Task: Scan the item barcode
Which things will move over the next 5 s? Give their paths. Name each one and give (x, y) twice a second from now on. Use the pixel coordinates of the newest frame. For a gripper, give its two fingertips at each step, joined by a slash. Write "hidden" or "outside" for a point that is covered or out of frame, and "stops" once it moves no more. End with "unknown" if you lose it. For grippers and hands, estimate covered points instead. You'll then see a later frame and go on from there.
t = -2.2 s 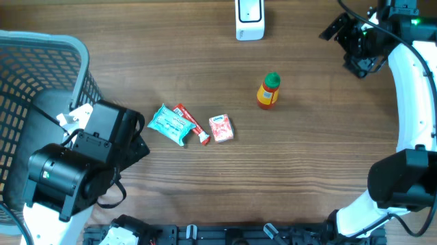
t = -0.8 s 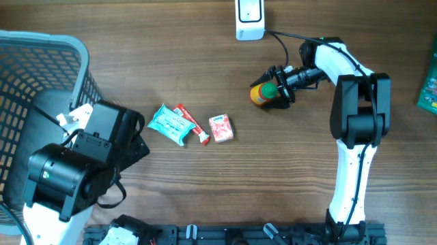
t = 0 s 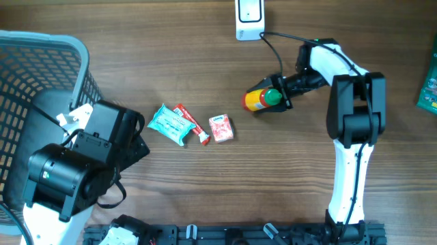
red and yellow sauce bottle with green cap: (262, 99) (234, 89) (236, 82) (270, 61) (265, 27) (269, 13) hidden hidden hidden hidden (433, 118)
robot's right gripper: (247, 93)/(254, 110) (217, 81)/(223, 103) (223, 71)/(229, 93) (273, 63)/(282, 78) outside/(283, 11) outside/(262, 4) (428, 52)/(436, 68) outside (279, 62)/(309, 80) (247, 119)/(276, 136) (220, 129)/(234, 143)

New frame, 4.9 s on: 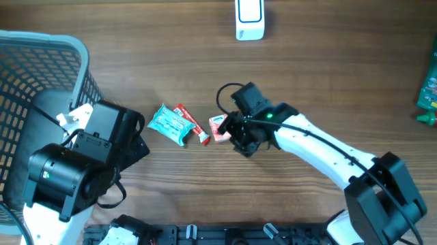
small pink and white pack: (221, 128) (222, 129) (238, 116) (248, 70) (255, 29) (247, 11) (301, 30) (396, 75) (417, 83) stops
red stick sachet: (192, 125) (192, 125) (192, 125) (192, 125) (192, 125) (192, 125) (192, 125) (192, 125) (192, 125) (192, 125) (206, 127)
robot's right gripper: (219, 132)/(234, 146) (222, 132)/(229, 141) (245, 123)/(245, 124) (243, 127)/(243, 128) (272, 21)/(273, 21) outside outside (426, 78)/(436, 84) (280, 45)/(299, 55) (201, 133)/(202, 133) (203, 135)/(203, 135)

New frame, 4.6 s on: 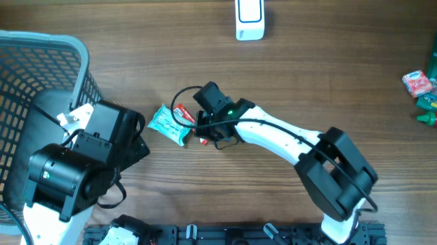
red stick sachet: (192, 125) (210, 127) (227, 130) (229, 133) (226, 139) (225, 137) (235, 110) (250, 82) (251, 7) hidden hidden
robot's right gripper: (201, 132)/(201, 132) (205, 137)/(207, 138) (238, 137)/(239, 137) (230, 130)/(246, 124) (233, 132)/(238, 129) (229, 140)/(229, 139) (237, 107)/(238, 107) (263, 96)/(264, 96) (258, 18)/(259, 18) (261, 23)/(261, 22) (380, 17)/(381, 17)

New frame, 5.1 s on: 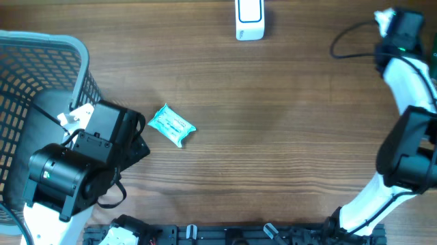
teal wipes packet: (171, 125) (171, 125) (172, 125) (173, 125) (227, 117) (238, 114) (238, 114) (229, 107) (217, 94) (219, 91) (225, 89)
robot's right gripper: (407, 48)/(407, 48) (365, 52)/(397, 62) (180, 109)/(200, 113) (183, 130)/(189, 134) (234, 108)/(247, 115) (228, 129)/(248, 115) (236, 122)/(251, 109) (220, 112)/(220, 112) (218, 98)/(218, 98) (218, 98)/(218, 97) (225, 94)/(226, 94)

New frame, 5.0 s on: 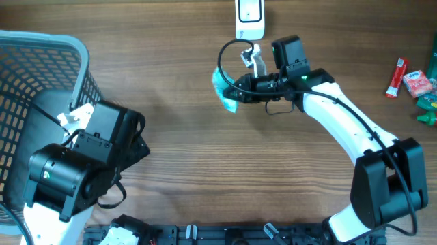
small pink and white pack: (417, 83) (417, 83) (417, 83) (426, 86) (435, 89) hidden (436, 89) stops
red stick sachet: (397, 78) (397, 78) (397, 78) (413, 85) (428, 93) (432, 95) stops
teal wipes packet: (225, 89) (259, 20) hidden hidden (419, 89) stops
robot's right gripper: (225, 94)/(226, 94) (268, 34)/(270, 33) (270, 14)/(271, 13) (389, 71)/(391, 72) (407, 7)/outside (428, 40)/outside (376, 97)/(414, 100) (353, 115)/(371, 122) (324, 123)/(361, 125) stops

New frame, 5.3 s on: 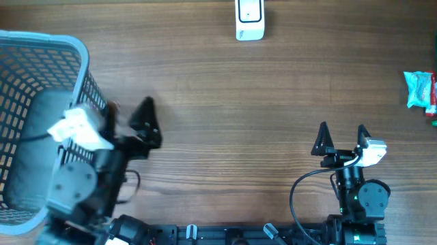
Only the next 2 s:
robot's left gripper: (111, 106)/(149, 98) (118, 133)/(149, 126) (125, 129)/(159, 130) (125, 128)/(161, 132) (121, 129)/(157, 131)

